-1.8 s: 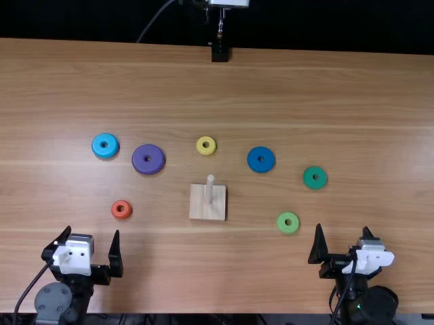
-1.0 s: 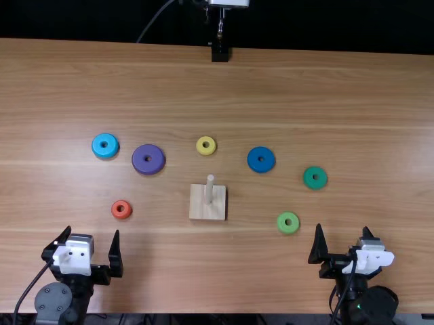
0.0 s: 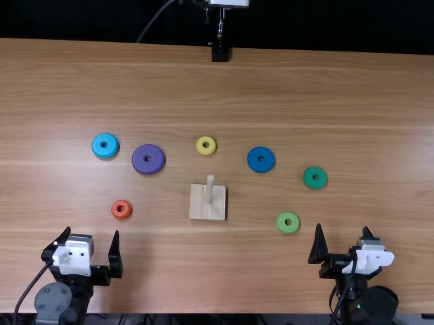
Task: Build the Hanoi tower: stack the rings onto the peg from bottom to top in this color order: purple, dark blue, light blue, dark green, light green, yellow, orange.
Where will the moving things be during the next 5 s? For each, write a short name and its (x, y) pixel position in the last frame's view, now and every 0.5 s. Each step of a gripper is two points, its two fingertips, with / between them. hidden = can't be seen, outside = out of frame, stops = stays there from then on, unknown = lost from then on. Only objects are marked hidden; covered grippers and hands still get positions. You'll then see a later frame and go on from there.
robot's left gripper: (73, 228)/(118, 232) (46, 209)/(99, 211) (72, 176)/(124, 185) (39, 193)/(96, 196) (39, 197)/(97, 201) (56, 191)/(108, 194) (93, 181)/(137, 187) (112, 169)/(154, 178) (121, 164)/(160, 172) (126, 159)/(164, 166) (130, 154)/(167, 161)

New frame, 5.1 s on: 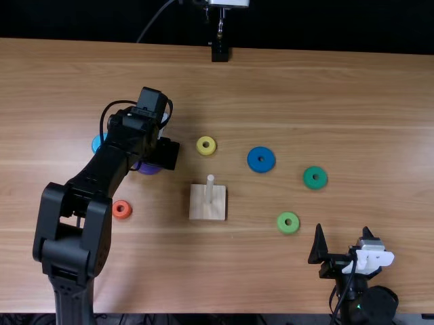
purple ring: (149, 159) (149, 159) (149, 159) (148, 159) (146, 159) (144, 161) (138, 173) hidden hidden hidden (201, 177)
robot's left gripper: (131, 152)/(168, 159) (129, 153)/(167, 160) (129, 152)/(166, 160) (127, 158)/(164, 165) (128, 158)/(160, 164) (131, 160)/(162, 165) (120, 171)/(154, 177) (125, 172)/(162, 182) (148, 171)/(185, 185) (173, 170)/(209, 186) (186, 171)/(221, 187)

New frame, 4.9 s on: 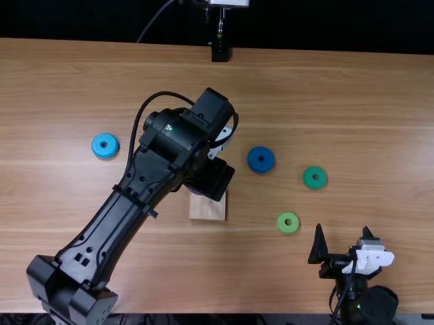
purple ring: (199, 177) (204, 176) (208, 176) (210, 189) (210, 199) stops
robot's left gripper: (184, 171)/(219, 187) (189, 172)/(225, 188) (192, 170)/(227, 186) (194, 173)/(229, 190) (190, 173)/(230, 192) (165, 119)/(209, 130) (86, 114)/(134, 116) (64, 176)/(113, 178) (70, 226)/(114, 225) stops

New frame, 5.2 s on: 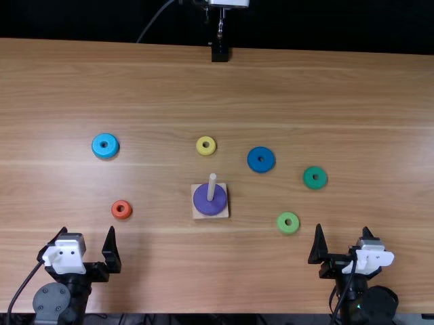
robot's right gripper: (318, 225)/(363, 227) (318, 225)/(363, 227) (319, 226)/(363, 227) (342, 202)/(394, 205) (327, 136)/(379, 134) (267, 145)/(310, 137) (249, 145)/(288, 143) (245, 149)/(282, 148) (238, 157)/(274, 156) (239, 160)/(275, 160) (249, 159)/(274, 159)

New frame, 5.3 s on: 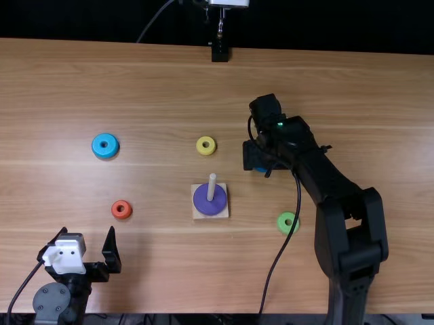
dark blue ring: (261, 159) (245, 155) (237, 147) hidden hidden hidden hidden hidden hidden (209, 191) (208, 192)
robot's right gripper: (246, 159)/(273, 158) (231, 157)/(261, 151) (212, 149)/(245, 140) (198, 161)/(230, 150) (209, 178)/(242, 165) (205, 184)/(237, 170) (201, 182)/(233, 168) (198, 183)/(229, 169) (194, 179)/(225, 165) (189, 179)/(228, 163) (177, 143)/(221, 131)

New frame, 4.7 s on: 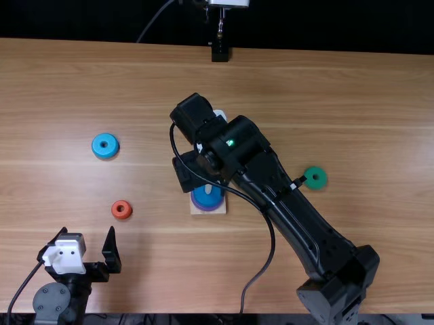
robot's left gripper: (69, 229)/(113, 228) (69, 229)/(113, 228) (69, 229)/(113, 228) (69, 229)/(113, 228) (69, 229)/(113, 228) (69, 229)/(113, 228) (69, 229)/(113, 228) (69, 229)/(113, 228) (69, 229)/(113, 228) (66, 228)/(111, 227) (37, 204)/(88, 199)
robot's right gripper: (184, 173)/(225, 158) (214, 114)/(260, 109) (283, 115)/(331, 114) (334, 167)/(384, 171) (316, 213)/(362, 210) (316, 224)/(360, 224) stops

